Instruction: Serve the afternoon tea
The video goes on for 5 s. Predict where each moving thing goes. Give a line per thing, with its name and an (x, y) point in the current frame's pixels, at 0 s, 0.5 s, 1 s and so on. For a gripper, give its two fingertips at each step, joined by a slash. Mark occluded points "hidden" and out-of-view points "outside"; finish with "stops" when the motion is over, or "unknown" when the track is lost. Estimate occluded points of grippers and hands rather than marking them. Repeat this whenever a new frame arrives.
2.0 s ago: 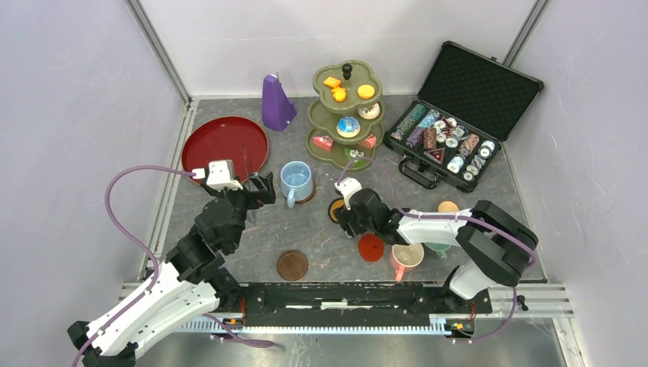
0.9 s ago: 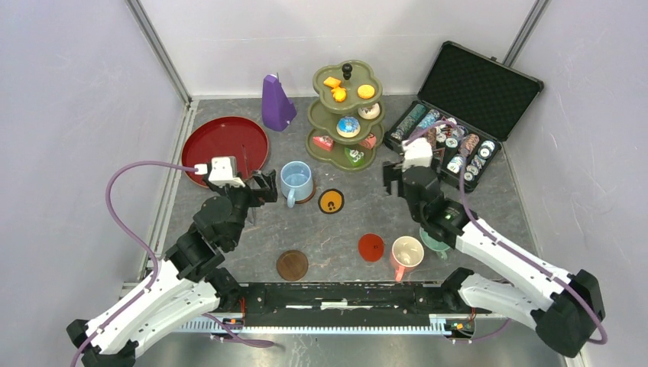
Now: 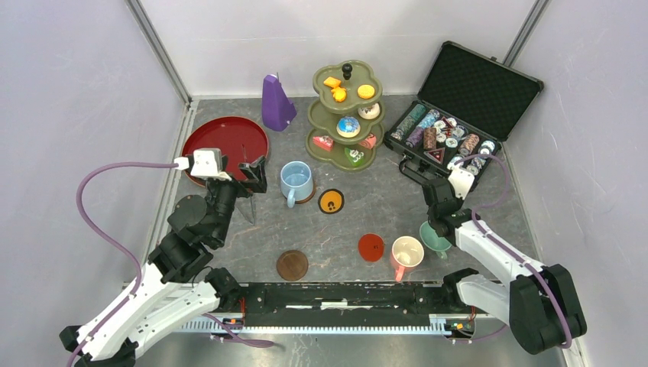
small orange cup: hidden (436, 188) (355, 188) hidden hidden hidden (330, 197) stops
red coaster: (372, 247) (372, 247) (372, 247) (372, 247) (372, 247) (372, 247) (372, 247) hidden hidden (381, 230) (373, 220)
robot's right gripper: (444, 207)/(445, 208) (418, 179)/(418, 179) (336, 185)/(336, 185) (326, 197)/(326, 197) (322, 198)/(322, 198) (324, 211)/(341, 195) (363, 258)/(382, 237) (364, 256)/(379, 239) (359, 217)/(375, 203) (375, 237)/(396, 223) (361, 218)/(375, 209)

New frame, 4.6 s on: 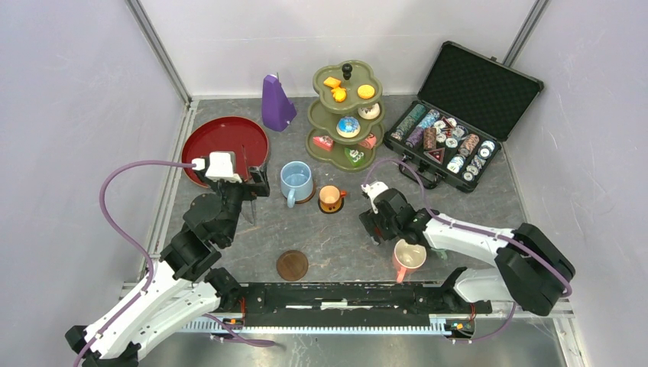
red coaster: (380, 229) (370, 217) (364, 209) (364, 208) (364, 207) (363, 207) hidden hidden hidden hidden hidden
green teacup: (435, 238) (435, 238) (435, 238) hidden hidden hidden hidden hidden hidden (366, 200) (366, 200)
robot's right gripper: (372, 234)/(391, 221) (359, 218)/(373, 208) (365, 194)/(391, 181) (413, 207)/(440, 219) (428, 223)/(433, 226) (406, 194)/(406, 194) (361, 197)/(361, 197) (352, 205)/(352, 205) (352, 207)/(352, 207) (347, 213)/(356, 199) (295, 244)/(301, 232)

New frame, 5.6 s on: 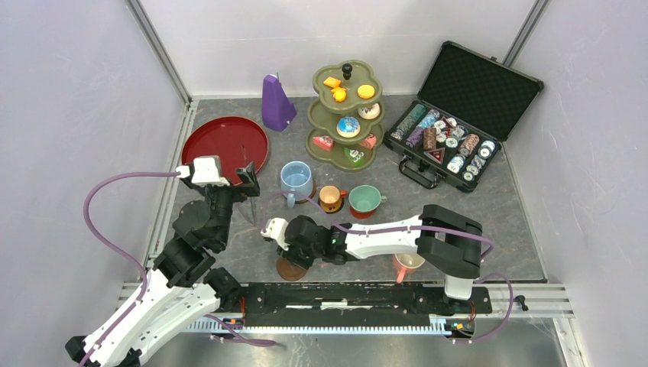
brown wooden coaster: (293, 265) (321, 252) (364, 237) (388, 231) (401, 221) (406, 217) stops
pink mug: (409, 256) (409, 256) (410, 257) (412, 257) (412, 255) (412, 254) (412, 254) (412, 254) (413, 254) (415, 244) (410, 210)
robot's right gripper: (291, 262)/(293, 256) (329, 246)/(332, 242) (375, 234)/(379, 231) (405, 224)/(410, 223) (408, 207)/(414, 206) (400, 200)/(418, 196) (393, 220)/(414, 211) (396, 244)/(413, 236) (394, 260)/(410, 252) (411, 248)/(412, 247) (408, 210)/(409, 210)

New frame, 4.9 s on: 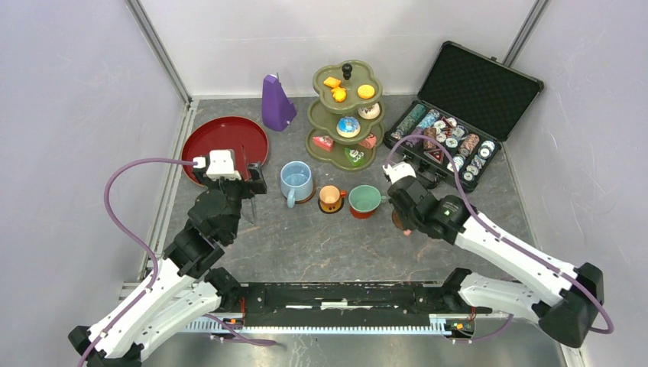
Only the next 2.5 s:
robot's left gripper: (225, 162)/(258, 161) (223, 163)/(257, 161) (223, 163)/(257, 161) (226, 162)/(259, 161) (201, 131)/(238, 129) (159, 119)/(203, 118)
robot's right gripper: (407, 214)/(408, 213) (400, 207)/(401, 206) (399, 212)/(400, 211) (388, 199)/(412, 186) (417, 145)/(456, 130) (485, 139)/(536, 134)

